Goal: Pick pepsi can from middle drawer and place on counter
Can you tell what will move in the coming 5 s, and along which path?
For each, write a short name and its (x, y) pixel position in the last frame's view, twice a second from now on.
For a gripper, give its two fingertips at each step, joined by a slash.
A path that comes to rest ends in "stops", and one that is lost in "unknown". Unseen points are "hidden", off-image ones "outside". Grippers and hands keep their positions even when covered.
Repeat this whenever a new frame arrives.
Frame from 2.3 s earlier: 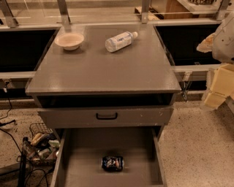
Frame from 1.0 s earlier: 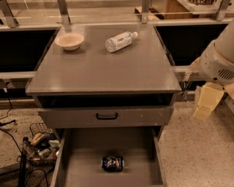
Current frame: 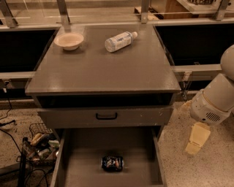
robot gripper: (189, 153)/(180, 108) (179, 152)/(171, 110) (168, 152)/(162, 111) (167, 154)/(162, 113) (164, 161)/(158, 118) (163, 161)/(158, 118) (156, 161)/(155, 119) (152, 159)/(152, 120) (148, 165)/(148, 125) (147, 168)/(147, 128) (143, 168)/(143, 130)

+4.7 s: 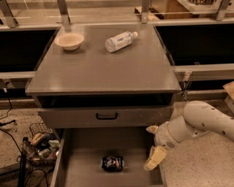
robot gripper: (147, 169)/(146, 129) (139, 167)/(140, 131) (134, 167)/(136, 131) (132, 168)/(136, 132) (129, 170)/(136, 133) (126, 170)/(134, 134) (121, 168)/(129, 136) (119, 172)/(127, 139) (118, 174)/(127, 141) (115, 177)/(122, 143) (112, 178)/(119, 145)

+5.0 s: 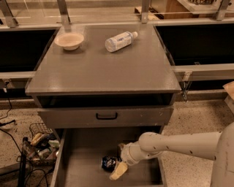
dark blue pepsi can: (113, 164) (113, 164) (113, 164) (112, 164) (112, 164) (112, 164) (111, 164) (113, 161) (118, 155) (118, 155) (125, 146)
robot gripper: (112, 178)/(119, 145) (109, 176)/(115, 146) (109, 173)/(114, 149) (109, 168)/(111, 154) (108, 166)/(111, 154) (108, 166)/(111, 154) (108, 166)/(111, 154) (109, 164)/(112, 151) (114, 160)/(117, 145) (114, 160)/(118, 145) (121, 152)/(125, 137)

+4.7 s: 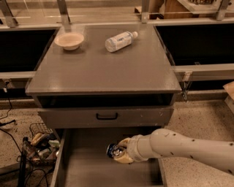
dark blue pepsi can: (119, 153) (129, 142) (136, 133) (142, 125) (148, 115) (154, 105) (160, 98) (155, 84) (144, 76) (136, 74) (129, 70)
robot gripper: (115, 159)/(118, 144) (124, 149)/(128, 134) (131, 140)/(136, 125) (137, 132)/(143, 117) (143, 122)/(149, 106) (149, 112)/(155, 96) (154, 106)/(162, 89) (149, 92)/(156, 75) (138, 84)/(144, 67) (131, 81)/(137, 64) (125, 76)/(130, 60)

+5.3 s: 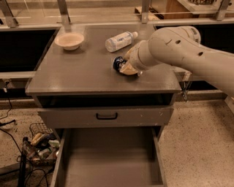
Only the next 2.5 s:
robot gripper: (121, 71)/(125, 57) (120, 71)/(125, 57) (120, 71)/(125, 56) (120, 70)/(125, 55) (120, 70)/(125, 55) (119, 78)/(125, 55)

